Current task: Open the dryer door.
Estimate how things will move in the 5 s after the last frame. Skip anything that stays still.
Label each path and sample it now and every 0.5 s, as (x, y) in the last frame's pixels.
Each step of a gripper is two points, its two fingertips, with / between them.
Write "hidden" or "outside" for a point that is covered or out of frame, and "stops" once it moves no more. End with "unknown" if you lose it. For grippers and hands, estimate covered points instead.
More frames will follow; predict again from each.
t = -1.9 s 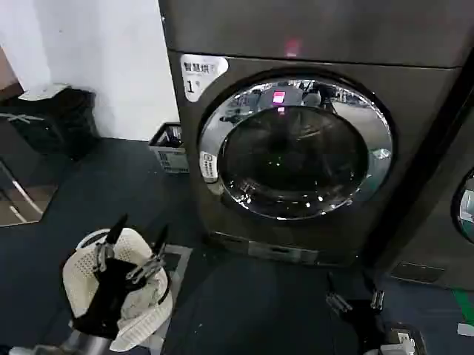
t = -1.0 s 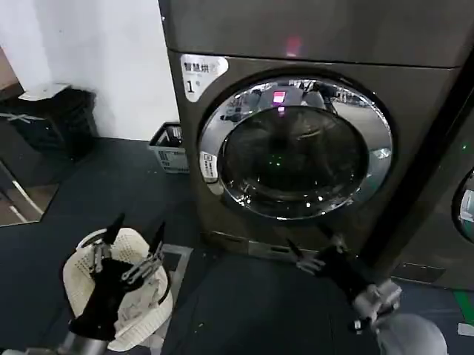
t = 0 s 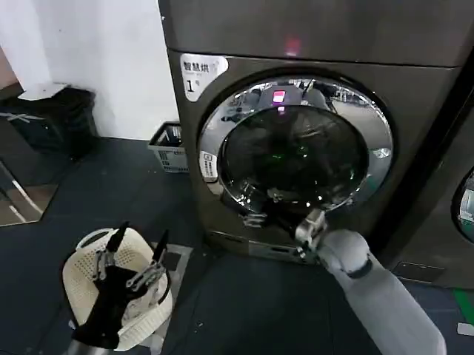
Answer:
round glass dryer door: (295, 148) (295, 148) (295, 148) (295, 150) (294, 158) (295, 176) (305, 201) (308, 204) (310, 207) (317, 215) (344, 237)
left gripper: (127, 221)/(167, 229) (126, 222)/(167, 229) (123, 221)/(164, 228) (119, 219)/(159, 224) (110, 209)/(147, 213) (107, 205)/(141, 205) (139, 191)/(168, 197) (182, 194)/(204, 208) (220, 201)/(237, 222) (251, 215)/(268, 243) (287, 229)/(304, 262)
right gripper: (224, 203)/(253, 184) (215, 189)/(236, 168) (206, 188)/(228, 163) (200, 192)/(221, 164) (207, 223)/(221, 185) (219, 271)/(229, 227) (245, 324)/(254, 270) (268, 312)/(274, 263) (301, 287)/(311, 246) (361, 246)/(386, 221) outside

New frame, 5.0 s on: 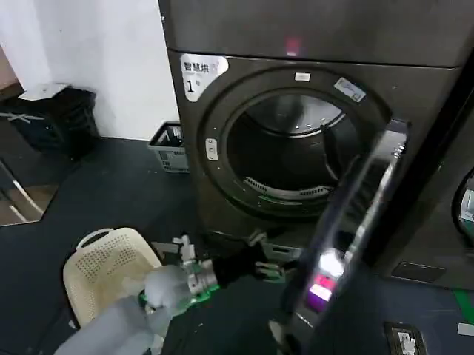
round glass dryer door: (344, 237) (391, 246) (418, 246) (438, 241) (447, 236) (455, 232) stops
left gripper: (287, 229)/(304, 262) (332, 244)/(350, 280) (369, 251)/(392, 290) (405, 247)/(428, 288) (418, 237)/(442, 275) (426, 226)/(450, 261) (412, 219)/(436, 253) (393, 212)/(417, 247) (373, 205)/(397, 241) (300, 214)/(321, 249) (215, 233)/(228, 267)

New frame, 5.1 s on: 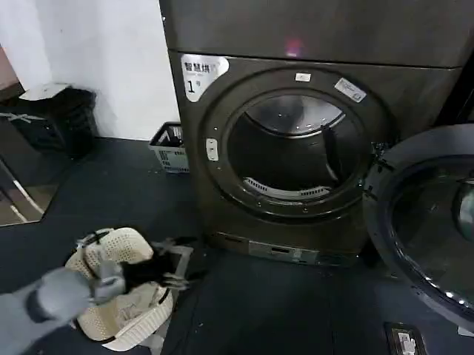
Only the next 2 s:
left gripper: (199, 238)/(208, 273) (136, 251)/(138, 286) (102, 260)/(98, 295) (97, 263)/(92, 298) (93, 266)/(87, 301)

